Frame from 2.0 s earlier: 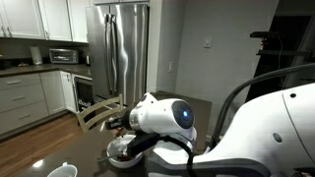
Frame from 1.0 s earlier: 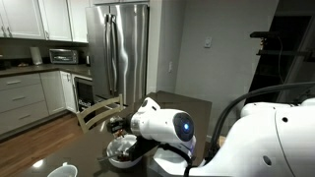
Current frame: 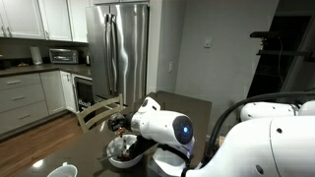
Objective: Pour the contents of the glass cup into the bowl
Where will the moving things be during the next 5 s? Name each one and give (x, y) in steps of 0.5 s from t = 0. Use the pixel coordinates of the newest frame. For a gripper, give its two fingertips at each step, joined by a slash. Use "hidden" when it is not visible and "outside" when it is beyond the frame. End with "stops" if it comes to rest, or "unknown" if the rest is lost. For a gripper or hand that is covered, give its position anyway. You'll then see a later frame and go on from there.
clear glass cup: (120, 126) (120, 126) (120, 125) (121, 125) (121, 126) (121, 131) (121, 132) (122, 133) (122, 133) (120, 127) (118, 127)
gripper: (123, 117)/(111, 122) (124, 116)/(111, 121) (124, 116)/(111, 120) (124, 114)/(111, 119) (123, 115)/(111, 120) (124, 122)/(112, 128) (125, 125)/(113, 130) (125, 125)/(113, 130) (125, 123)/(112, 128) (124, 118)/(111, 122) (122, 118)/(109, 122)

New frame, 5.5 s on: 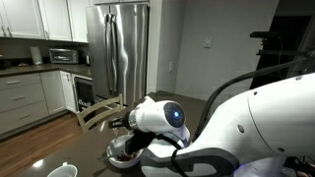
clear glass cup: (119, 130) (121, 128) (123, 127) (125, 126) (127, 126) (129, 125) (131, 126) (133, 126) (134, 125) stops
gripper: (125, 121)/(112, 124) (126, 118)/(113, 119) (128, 121)/(115, 122) (131, 120)/(120, 119) (132, 119)/(121, 118) (137, 121)/(126, 119) (138, 124)/(127, 122) (139, 125)/(129, 122) (140, 124)/(130, 120) (139, 124)/(130, 120) (138, 126)/(129, 121)

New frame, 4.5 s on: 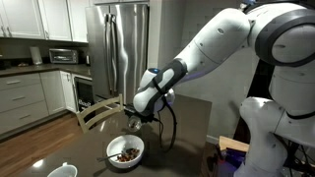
gripper: (139, 125)/(130, 120) (138, 126)/(129, 121) (138, 128)/(129, 123) stops

